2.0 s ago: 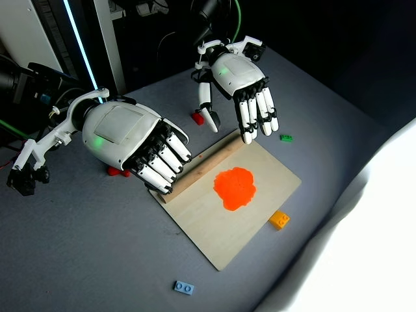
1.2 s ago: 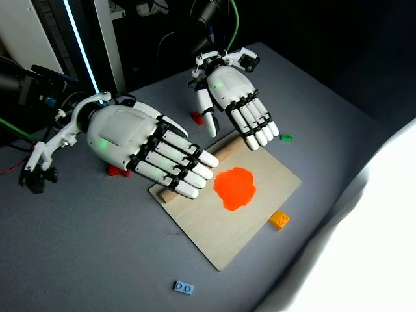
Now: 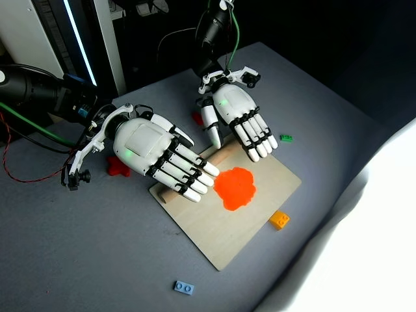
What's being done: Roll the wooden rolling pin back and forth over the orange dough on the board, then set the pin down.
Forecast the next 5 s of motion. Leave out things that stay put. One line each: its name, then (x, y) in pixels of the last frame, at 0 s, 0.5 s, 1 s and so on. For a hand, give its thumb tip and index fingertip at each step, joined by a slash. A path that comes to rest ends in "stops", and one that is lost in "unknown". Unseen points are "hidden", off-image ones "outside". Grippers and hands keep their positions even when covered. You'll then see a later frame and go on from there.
wooden rolling pin: (205, 167) (205, 167) (207, 168) (208, 168) (209, 169) (212, 173) (215, 177) (217, 180) (220, 182) (224, 187) (228, 191)
left robot hand: (193, 146)/(218, 174) (190, 146)/(214, 173) (193, 152)/(218, 179) (197, 158)/(222, 185) (201, 163)/(226, 192) (204, 168)/(229, 196) (206, 173)/(232, 201) (210, 176)/(236, 205) (213, 180)/(239, 210) (217, 184)/(243, 214) (221, 188)/(248, 220)
right robot hand: (218, 148)/(256, 161) (214, 151)/(250, 166) (215, 153)/(251, 168) (215, 155)/(252, 170) (216, 157)/(254, 172) (218, 160)/(256, 175) (221, 163)/(259, 178) (223, 166)/(263, 182) (225, 169)/(264, 185) (228, 174)/(267, 190) (231, 179)/(270, 196)

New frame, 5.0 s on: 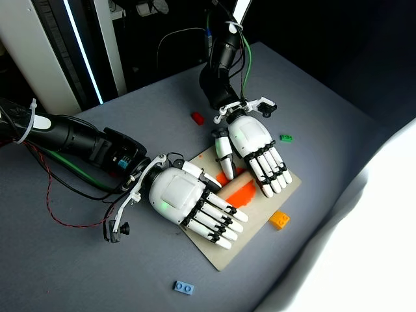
wooden rolling pin: (228, 191) (230, 194) (233, 197) (237, 200) (241, 203) (247, 208) (253, 213) stops
left robot hand: (221, 188)/(248, 220) (223, 189)/(250, 222) (227, 191)/(254, 224) (231, 193)/(259, 226) (234, 195)/(263, 228) (236, 197)/(265, 230) stops
right robot hand: (231, 179)/(270, 196) (233, 183)/(273, 200) (234, 186)/(276, 203) (236, 189)/(277, 207) (237, 192)/(279, 210) stops

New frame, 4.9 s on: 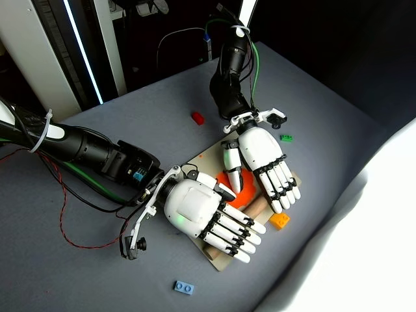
wooden rolling pin: (252, 213) (250, 211) (248, 210) (247, 210) (245, 208) (242, 206) (237, 202) (232, 198) (228, 194) (223, 192) (220, 190)
left robot hand: (235, 198)/(265, 231) (234, 197)/(263, 231) (233, 196)/(261, 230) (232, 195)/(260, 229) (231, 193)/(256, 225) (229, 191)/(253, 223) (225, 190)/(248, 221) (221, 188)/(244, 219) (217, 186)/(239, 217) (214, 185)/(235, 215) (211, 183)/(232, 213)
right robot hand: (237, 192)/(279, 213) (237, 191)/(277, 211) (236, 189)/(276, 210) (234, 187)/(274, 208) (233, 185)/(271, 206) (234, 183)/(271, 205) (232, 180)/(268, 201) (231, 176)/(267, 198) (232, 171)/(266, 192) (228, 166)/(262, 186) (222, 162)/(256, 182)

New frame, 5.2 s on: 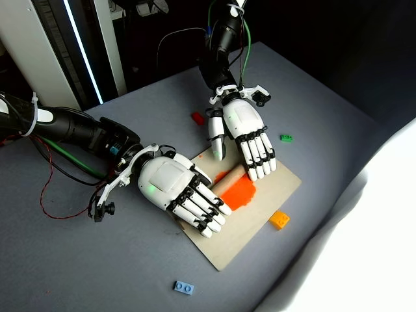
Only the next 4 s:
wooden rolling pin: (218, 189) (216, 187) (213, 185) (211, 183) (208, 181) stops
left robot hand: (211, 183)/(231, 213) (208, 181)/(228, 210) (205, 178)/(225, 208) (203, 177)/(222, 207) (201, 177)/(220, 207) (202, 177)/(220, 208) (204, 179)/(222, 210) (206, 178)/(225, 210) (216, 173)/(237, 208)
right robot hand: (220, 161)/(254, 181) (217, 158)/(250, 178) (214, 155)/(247, 176) (212, 153)/(245, 174) (212, 151)/(244, 173) (212, 151)/(244, 173) (213, 152)/(245, 173) (214, 149)/(247, 172) (213, 145)/(245, 171)

